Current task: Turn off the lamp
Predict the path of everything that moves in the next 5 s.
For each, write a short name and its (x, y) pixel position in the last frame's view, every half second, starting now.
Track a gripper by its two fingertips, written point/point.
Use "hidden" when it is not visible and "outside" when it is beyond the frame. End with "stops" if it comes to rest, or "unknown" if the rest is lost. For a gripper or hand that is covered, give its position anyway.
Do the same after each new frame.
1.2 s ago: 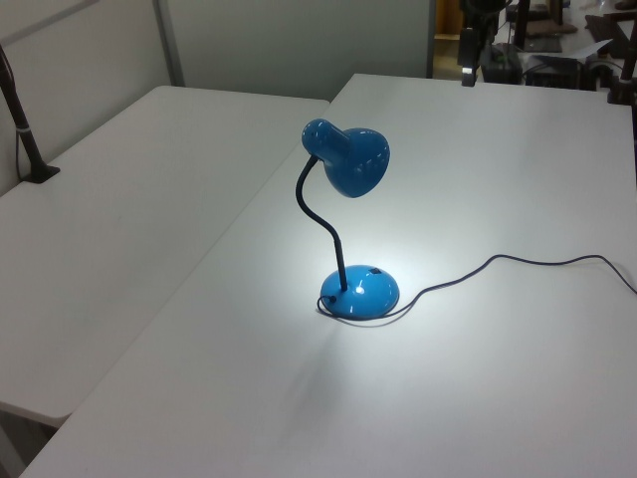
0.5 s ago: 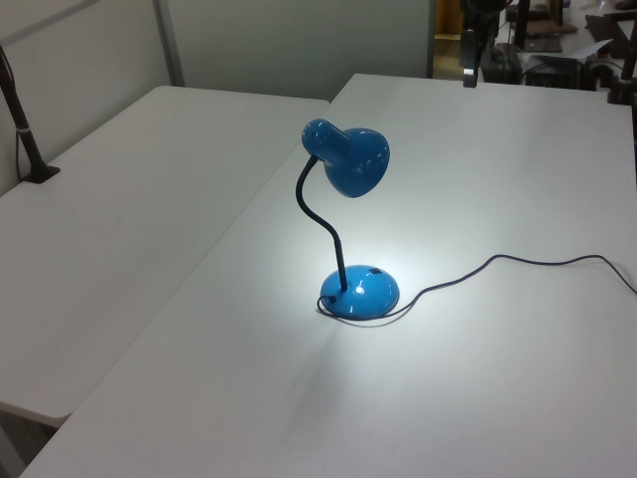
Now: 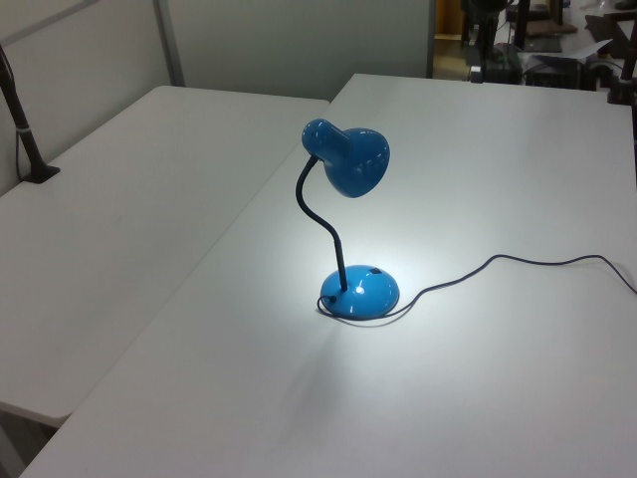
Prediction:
gripper: (478, 82)/(478, 83) (468, 105)/(468, 105) (417, 184)/(417, 184) (402, 227)/(402, 227) (391, 249)/(391, 249) (378, 261)/(379, 261) (377, 265)/(377, 266) (379, 268)/(379, 268) (388, 259)/(389, 259) (418, 213)/(418, 213) (449, 151)/(449, 151)

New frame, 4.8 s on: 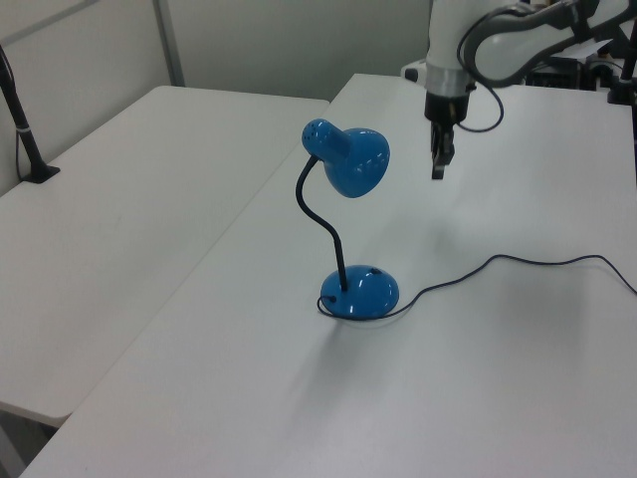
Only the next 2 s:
gripper: (436, 181)/(436, 181) (459, 117)/(459, 118) (474, 81)/(472, 85) (482, 61)/(473, 80) (486, 57)/(475, 77)

